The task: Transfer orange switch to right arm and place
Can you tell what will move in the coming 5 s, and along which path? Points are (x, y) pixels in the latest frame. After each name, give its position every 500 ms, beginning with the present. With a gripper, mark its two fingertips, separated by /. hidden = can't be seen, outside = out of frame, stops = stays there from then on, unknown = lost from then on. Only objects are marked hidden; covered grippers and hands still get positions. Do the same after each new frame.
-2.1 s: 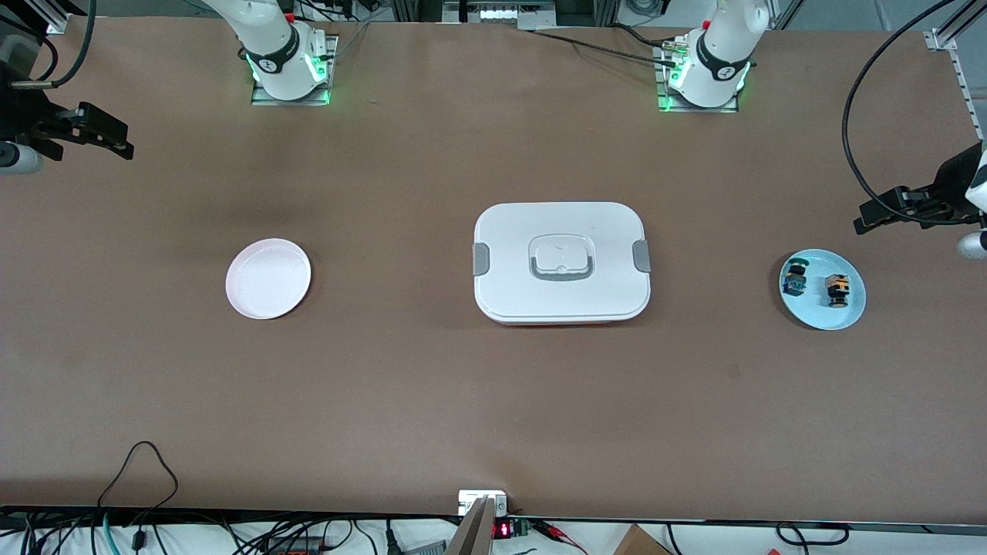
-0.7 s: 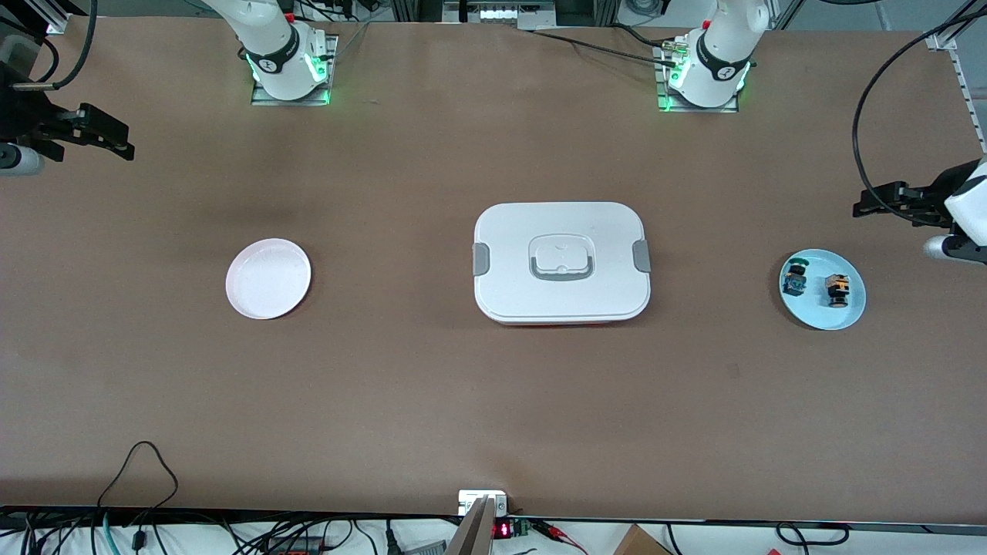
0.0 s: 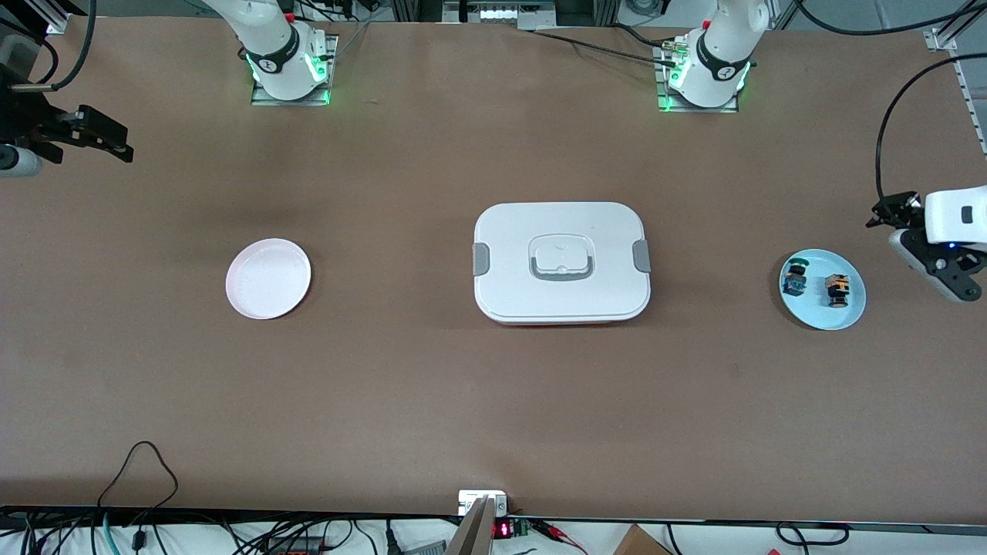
orange switch: (837, 290) (837, 290) (837, 290) (837, 290) (837, 290) (837, 290) (837, 290) (837, 290) (837, 291) (845, 291) (860, 280)
robot's left gripper: (872, 225)/(913, 262) (875, 273)/(894, 320) (870, 289)/(875, 333) (854, 291)/(856, 333) (844, 284)/(845, 323) (845, 281)/(846, 321) (847, 270)/(849, 310) (839, 272)/(842, 310) (837, 280)/(838, 310) (836, 281)/(837, 309) (877, 265)/(875, 298)

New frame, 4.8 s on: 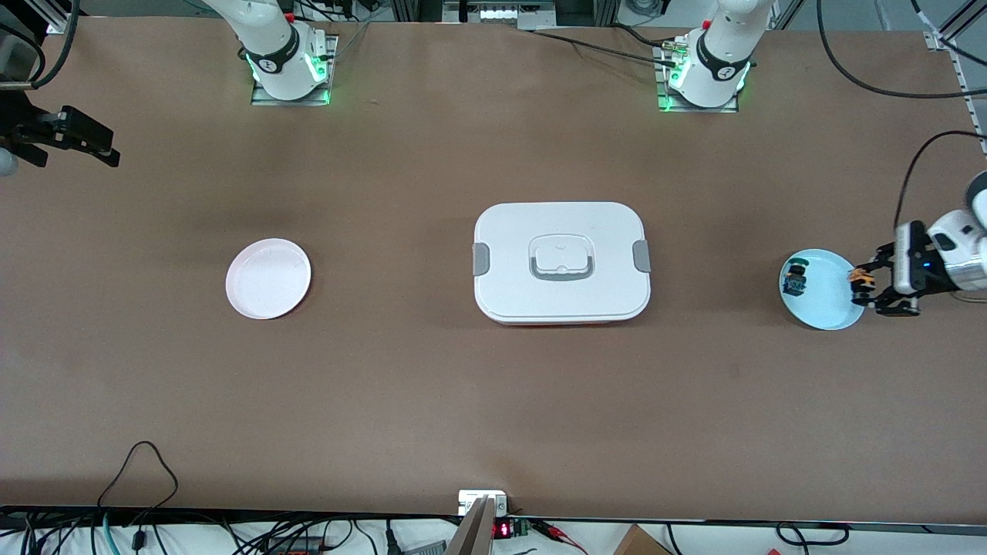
orange switch: (861, 287) (858, 264) (758, 230) (636, 214) (584, 213) (570, 213) (566, 214) (570, 201) (559, 180) stops
robot's left gripper: (860, 272)/(860, 302) (862, 246)/(859, 283) (758, 207)/(751, 250) (637, 186)/(623, 233) (578, 184)/(567, 231) (565, 189)/(557, 233) (568, 191)/(560, 235) (572, 177)/(565, 222) (558, 150)/(549, 197) (561, 152)/(553, 199) (564, 154)/(556, 201)
robot's right gripper: (48, 160)/(114, 161) (50, 161)/(116, 161) (54, 161)/(120, 161) (56, 163)/(121, 163) (97, 164)/(154, 158) (170, 167)/(214, 153) (233, 175)/(256, 153) (313, 167)/(316, 143) (409, 161)/(412, 134) (466, 181)/(474, 159) (518, 165)/(530, 144)

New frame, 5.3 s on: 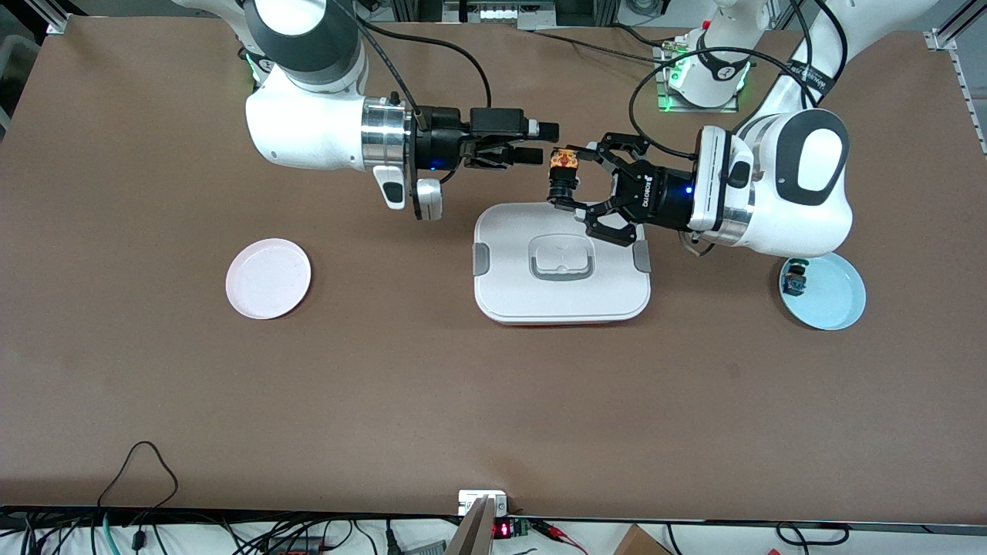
orange switch: (563, 179) (564, 179) (564, 179) (564, 179) (565, 179) (562, 181) (554, 187) (546, 193) (513, 213) (441, 250) (408, 266)
robot's left gripper: (564, 154)/(556, 201) (565, 155)/(558, 202) (566, 155)/(558, 202) (566, 155)/(558, 202) (566, 155)/(558, 202) (567, 155)/(559, 202) (582, 155)/(574, 218) (669, 188)/(670, 254) (701, 183)/(701, 250) (729, 183)/(720, 248) (772, 235)/(777, 294)
robot's right gripper: (542, 157)/(557, 134) (550, 168)/(558, 150) (546, 184)/(555, 168) (560, 189)/(570, 172) (572, 185)/(580, 173) (580, 180)/(585, 173) (581, 179)/(586, 172) (567, 193)/(571, 186) (533, 217)/(535, 211) (458, 253)/(454, 249) (429, 268)/(428, 264)

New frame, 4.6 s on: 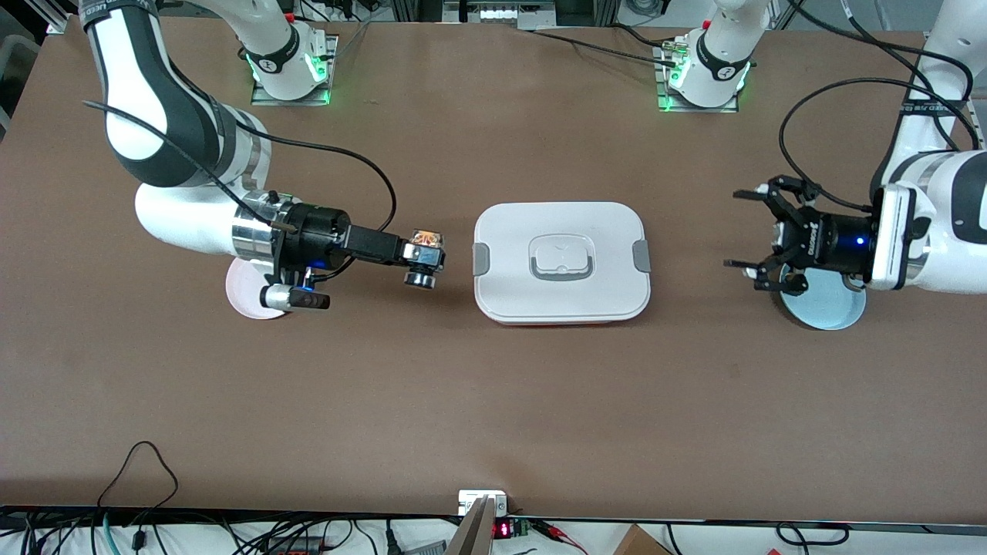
orange switch: (423, 259) (402, 265) (369, 250) (326, 231) (261, 230) (209, 265) (216, 277) (236, 282) (248, 280) (260, 277) (267, 274)
robot's left gripper: (735, 196)/(727, 260) (791, 246)/(806, 306) (907, 268)/(970, 321) (934, 253)/outside (926, 234)/outside (884, 187)/(954, 189) (875, 186)/(941, 184) (867, 205)/(931, 202) (863, 217)/(928, 215) (858, 220)/(923, 221) (845, 219)/(911, 222)
robot's right gripper: (446, 260)/(442, 257) (423, 268)/(421, 265) (393, 255)/(394, 250) (332, 229)/(339, 221) (262, 230)/(273, 220) (199, 273)/(209, 257) (210, 287)/(216, 271) (232, 292)/(236, 277) (254, 290)/(257, 276) (259, 287)/(262, 273) (264, 284)/(267, 270)

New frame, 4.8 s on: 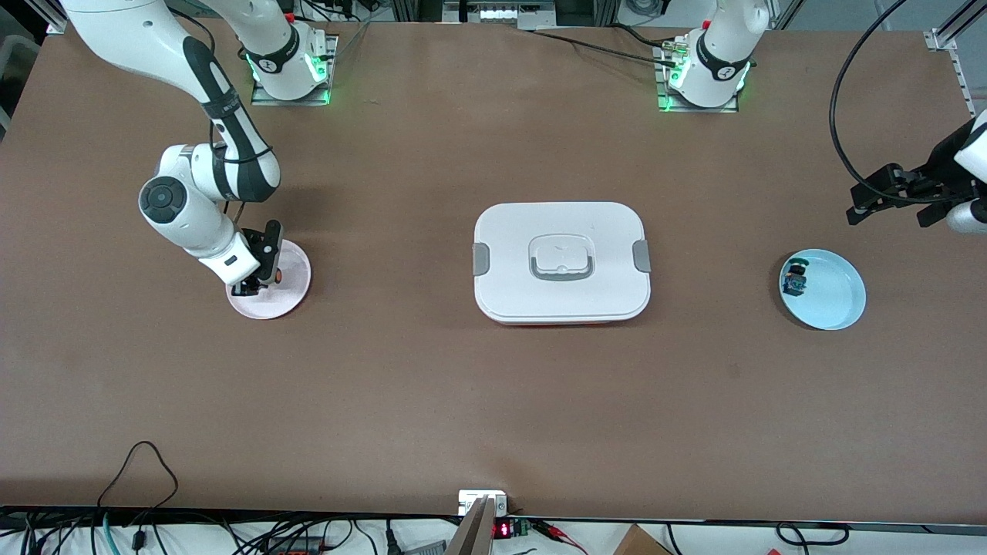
robot's right gripper: (260, 287)/(263, 273) (265, 283)/(268, 270) (255, 296)/(264, 261) (235, 298)/(246, 258) (201, 298)/(218, 250) (193, 257)/(230, 216) (196, 213)/(248, 196) (163, 204)/(221, 197) (83, 210)/(145, 211) (95, 194)/(153, 195) (69, 172)/(131, 173)

